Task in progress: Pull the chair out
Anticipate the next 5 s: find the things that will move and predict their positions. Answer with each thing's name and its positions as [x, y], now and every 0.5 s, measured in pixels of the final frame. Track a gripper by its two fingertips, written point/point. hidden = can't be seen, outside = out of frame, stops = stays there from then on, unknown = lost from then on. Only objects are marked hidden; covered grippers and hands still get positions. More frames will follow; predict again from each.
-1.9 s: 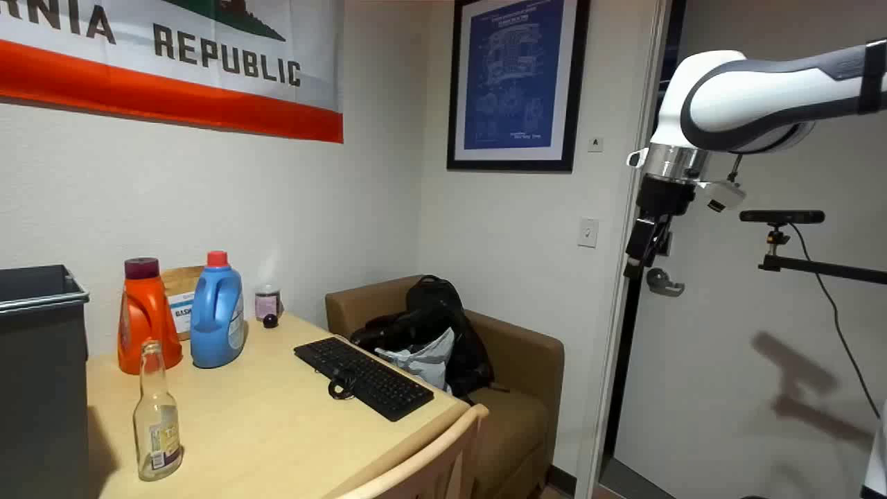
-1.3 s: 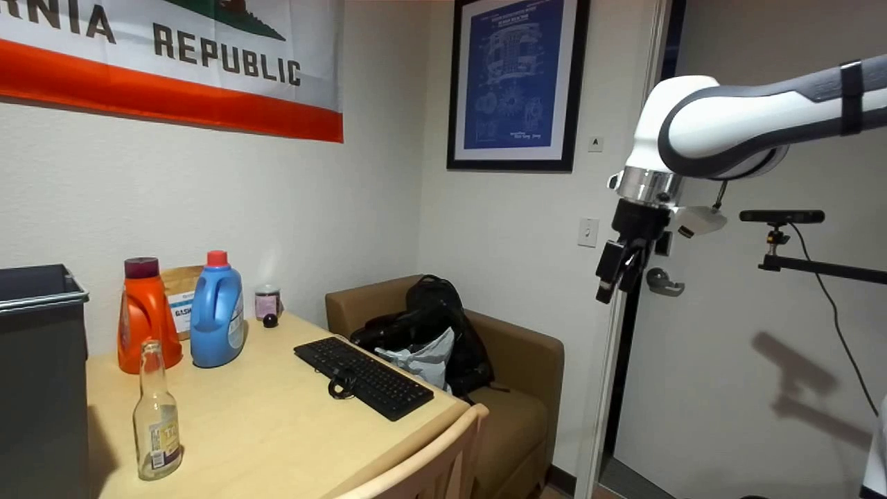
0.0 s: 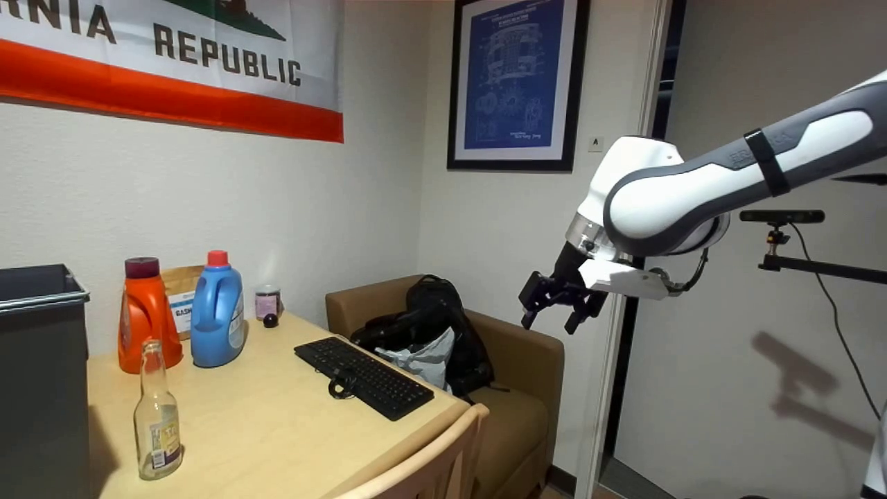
gripper: [566, 330]/[527, 326] [564, 338]/[522, 331] [558, 343]/[516, 336] [537, 391]/[489, 381] [535, 427]/[485, 416] [511, 429]/[462, 414] [510, 422]/[461, 410] [491, 395]/[443, 377] [477, 395]/[429, 376] [477, 413]/[432, 398] [484, 447]/[439, 434]

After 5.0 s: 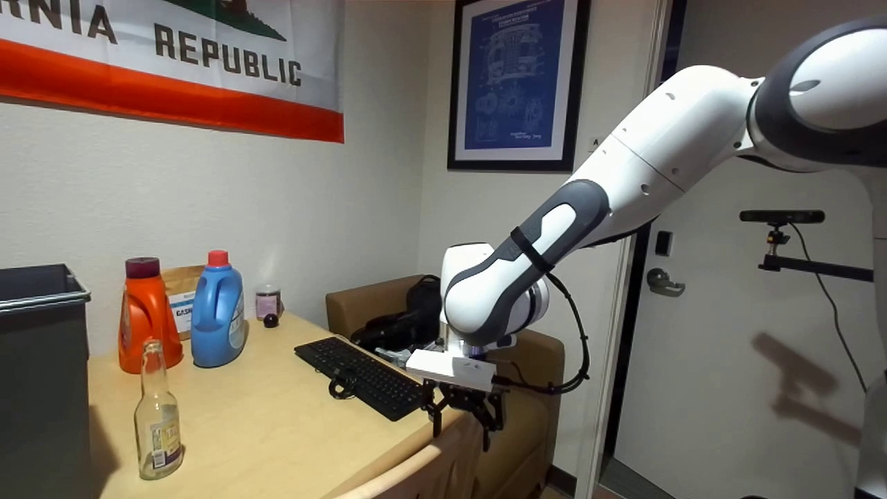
wooden chair: [435, 467] [435, 467] [435, 467] [435, 467] [438, 469] [450, 471] [472, 474] [495, 477] [506, 482] [513, 487] [513, 487]
gripper: [484, 447]/[439, 434] [477, 453]/[439, 443] [456, 447]/[439, 442] [456, 448]/[439, 442] [457, 450]/[440, 442] [464, 458]/[447, 449] [477, 468]/[459, 459] [488, 476]/[469, 467] [501, 487]/[481, 477] [510, 493]/[490, 482] [510, 493]/[490, 483]

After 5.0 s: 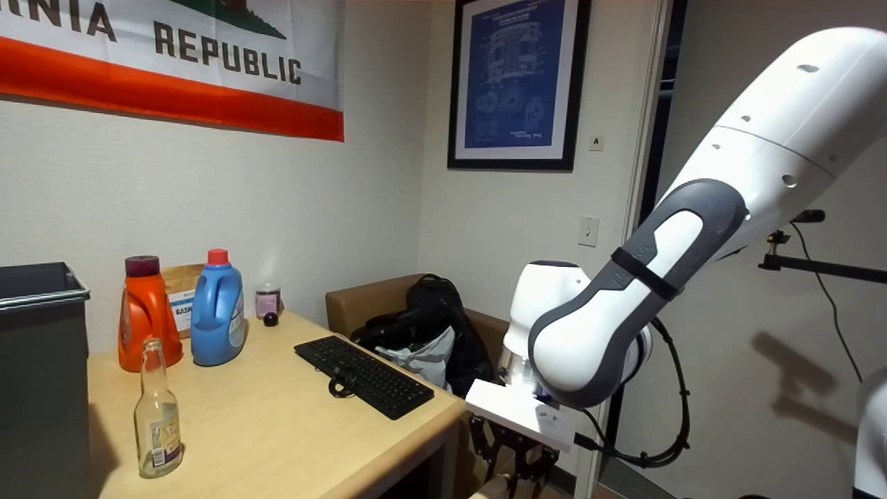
gripper: [510, 493]/[490, 483] [511, 493]/[491, 483] [512, 494]/[492, 484] [511, 493]/[491, 483] [512, 494]/[491, 484] [512, 494]/[492, 484] [512, 495]/[491, 484] [512, 495]/[492, 484] [512, 495]/[492, 484] outside/[490, 486] outside/[483, 487]

